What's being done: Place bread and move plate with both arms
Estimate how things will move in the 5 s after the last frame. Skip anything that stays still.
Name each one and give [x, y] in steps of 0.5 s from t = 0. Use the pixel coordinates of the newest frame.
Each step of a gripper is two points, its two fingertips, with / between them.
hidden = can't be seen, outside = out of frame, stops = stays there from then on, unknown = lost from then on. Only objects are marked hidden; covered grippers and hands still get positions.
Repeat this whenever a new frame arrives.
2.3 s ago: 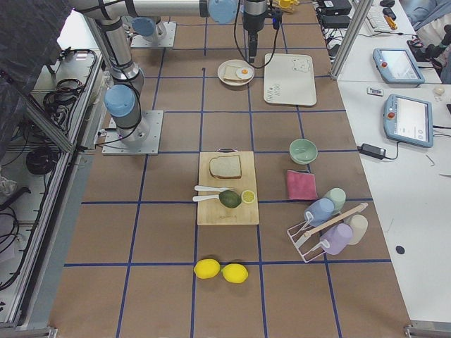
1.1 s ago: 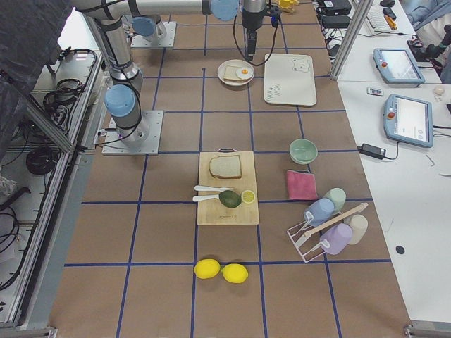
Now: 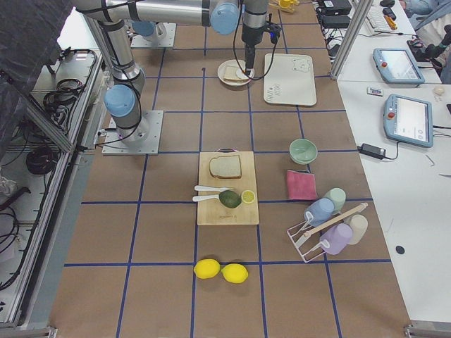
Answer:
robot's right gripper: [247, 62]/[247, 75] [243, 100]/[242, 113] [238, 137]/[239, 149] [233, 151]/[235, 160] [230, 157]/[231, 163] [228, 161]/[228, 164] [227, 161]/[228, 163] [228, 160]/[228, 160] [227, 160]/[227, 161] [226, 160]/[226, 162] [223, 163]/[223, 164]

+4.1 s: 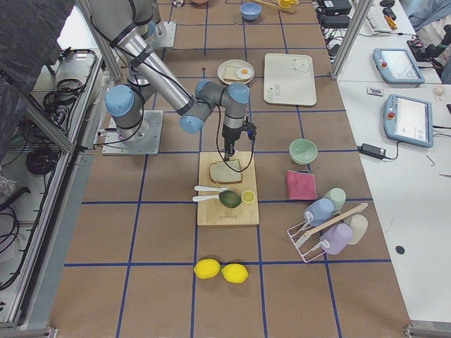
plain bread slice: [225, 172] [225, 172] [225, 173] [225, 173] [225, 174] [225, 174] [226, 173] [230, 160] [236, 132] [241, 104] [242, 87]
robot's right gripper: [227, 160]/[227, 161] [225, 161]/[225, 162] [223, 163]/[223, 164] [222, 164]/[223, 165] [222, 165]/[222, 165] [221, 165]/[221, 165] [223, 164]/[223, 164] [232, 154]/[232, 154] [242, 134]/[242, 135] [245, 95]/[245, 95] [242, 67]/[242, 67]

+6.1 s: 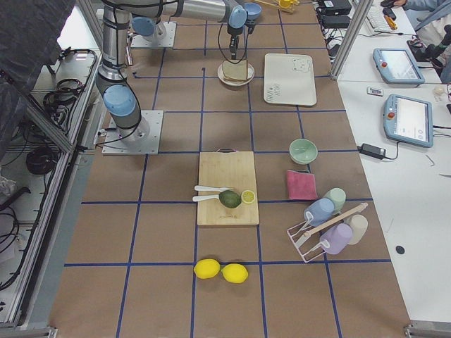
robot's left gripper: outside outside outside/[238, 1] outside/[240, 0] outside/[242, 5] [244, 22]/[246, 29] [242, 42]/[242, 46] [241, 54]/[240, 57] [240, 58]/[240, 62] [240, 60]/[239, 64] [239, 64]/[239, 65]
robot's right gripper: [233, 59]/[233, 60] [234, 59]/[234, 59] [241, 49]/[240, 54] [252, 49]/[252, 59] [257, 54]/[258, 66] [252, 46]/[252, 59] stops

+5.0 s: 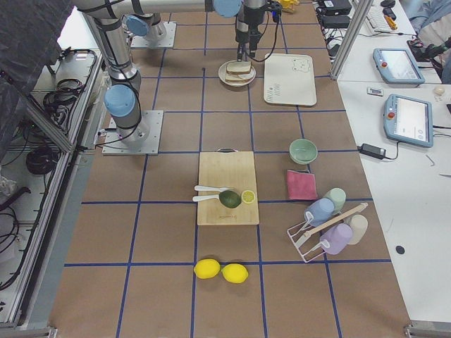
plain bread slice: [239, 68] [246, 62] [254, 57] [267, 58] [284, 63] [289, 66] [290, 68] stops
round cream plate with bread and egg: [237, 73] [244, 68] [252, 63] [266, 64] [283, 68] [288, 71] [289, 74] stops
robot's left gripper: [239, 64]/[239, 65] [242, 61]/[242, 61] [251, 52]/[251, 52] [270, 48]/[271, 48] [284, 56]/[284, 56] [288, 60]/[288, 60] [286, 47]/[289, 51] [276, 19]/[279, 26] outside/[263, 6] outside outside

